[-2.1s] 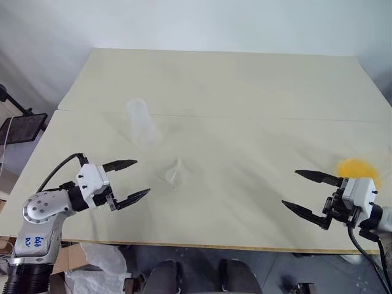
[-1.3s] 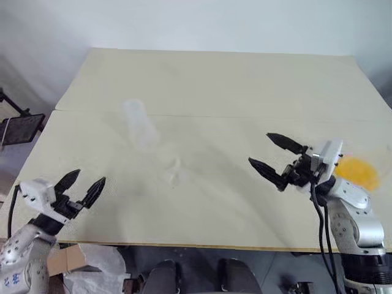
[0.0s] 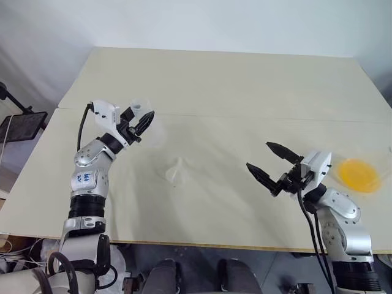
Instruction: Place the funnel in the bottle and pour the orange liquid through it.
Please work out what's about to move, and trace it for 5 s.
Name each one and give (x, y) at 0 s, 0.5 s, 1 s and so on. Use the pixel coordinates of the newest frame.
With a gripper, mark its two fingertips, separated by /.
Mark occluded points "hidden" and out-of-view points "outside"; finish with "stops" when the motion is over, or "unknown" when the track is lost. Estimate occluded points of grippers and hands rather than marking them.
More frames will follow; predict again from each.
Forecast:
translucent plastic bottle: (146, 124) (190, 122) (254, 150) (252, 150) (249, 149) stops
clear funnel: (175, 173) (179, 173) hidden hidden (193, 175) (180, 173) (169, 163) (165, 149) (173, 137) (188, 135) (190, 135)
clear conical flask: (375, 164) (383, 168) (378, 165) stops
left gripper: (135, 106)/(154, 111) (187, 103)/(200, 116) (263, 132)/(271, 151) (259, 132)/(266, 158) (231, 133)/(239, 159) (169, 146)/(183, 168) (142, 155)/(159, 174) (149, 157)/(165, 173) (162, 150)/(175, 168) (155, 138)/(170, 156) (179, 124)/(190, 145)
right gripper: (266, 143)/(246, 163) (288, 153)/(265, 171) (337, 183)/(303, 195) (336, 181)/(301, 194) (326, 174)/(293, 188) (295, 162)/(270, 185) (275, 160)/(257, 187) (271, 165)/(255, 192) (273, 171)/(255, 195) (275, 169)/(255, 194) (276, 170)/(255, 194)

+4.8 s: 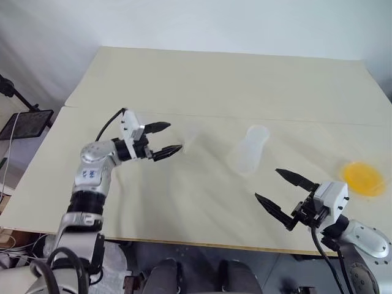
clear funnel: (190, 136) (191, 134) (200, 137) (201, 138) (185, 135) (179, 131) (196, 140) (197, 153) (184, 151) (179, 150) (184, 147)
left gripper: (171, 124)/(183, 146) (191, 123)/(200, 143) (197, 130)/(205, 150) (195, 142)/(198, 166) (183, 132)/(191, 153) (182, 121)/(194, 139) (191, 129)/(202, 147) (203, 141)/(207, 165) (186, 139)/(193, 161) (178, 143)/(185, 157) (178, 145)/(181, 149)

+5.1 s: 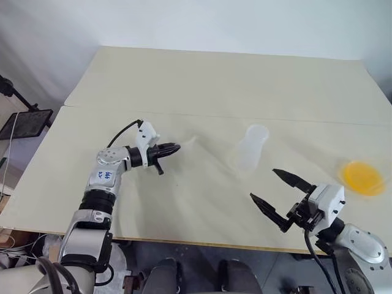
clear funnel: (186, 146) (184, 134) (219, 126) (254, 118) (252, 124) (258, 128) (260, 128) (263, 126) stops
left gripper: (179, 145)/(181, 147) (175, 127)/(176, 130) (209, 121)/(210, 124) (243, 115)/(244, 118) (242, 124)/(243, 127) (249, 122)/(250, 125) (252, 109)/(259, 120) (233, 109)/(245, 126) (187, 123)/(195, 147) (179, 137)/(184, 163) (178, 143)/(183, 170)
right gripper: (273, 170)/(250, 193) (285, 147)/(258, 176) (300, 160)/(271, 184) (315, 173)/(284, 192) (312, 171)/(280, 190) (308, 169)/(276, 187) (304, 167)/(272, 185) (324, 172)/(296, 186) (381, 184)/(362, 190) outside outside

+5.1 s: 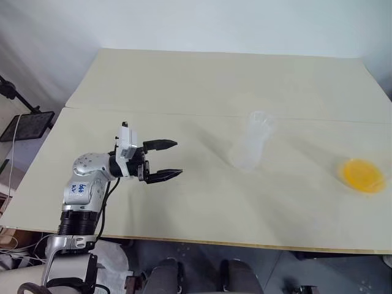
clear conical flask: (378, 165) (378, 165) (353, 151) (322, 133) (303, 122) (306, 116) (309, 108) (311, 100) (311, 96) (312, 92) (316, 84)
left gripper: (178, 143)/(183, 171) (177, 143)/(183, 171) (184, 141)/(192, 170) (193, 139)/(202, 168) (201, 137)/(211, 166) (204, 135)/(217, 163) (206, 135)/(220, 163) stops
right gripper: outside (391, 135)/(388, 142) (366, 120)/(353, 131) (335, 102)/(311, 120) (311, 93)/(284, 114) (298, 93)/(279, 117) (289, 91)/(277, 120) (286, 89)/(278, 121) (283, 88)/(278, 120) (281, 87)/(279, 120) (284, 83)/(279, 118)

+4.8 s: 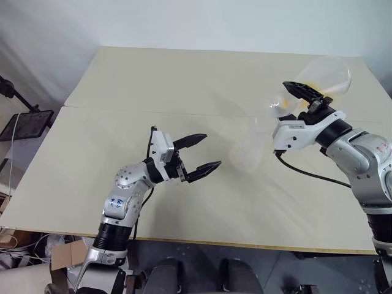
clear conical flask: (315, 85) (318, 83) (319, 82) (319, 81) (318, 80) (318, 79) (320, 78) (321, 77) (321, 76) (321, 74) (322, 70)

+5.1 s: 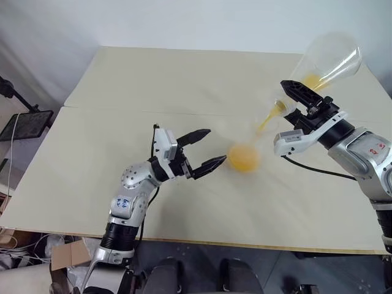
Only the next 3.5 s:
clear conical flask: (322, 69) (323, 68) (324, 65) (320, 70) (314, 80) (336, 98) (361, 143) (362, 147)
right gripper: (281, 81)/(283, 116) (280, 81)/(283, 116) (280, 81)/(284, 116) (281, 82)/(282, 117) (281, 84)/(277, 120) (349, 59)/(312, 83) (391, 119)/(361, 123) (391, 135)/(358, 137)

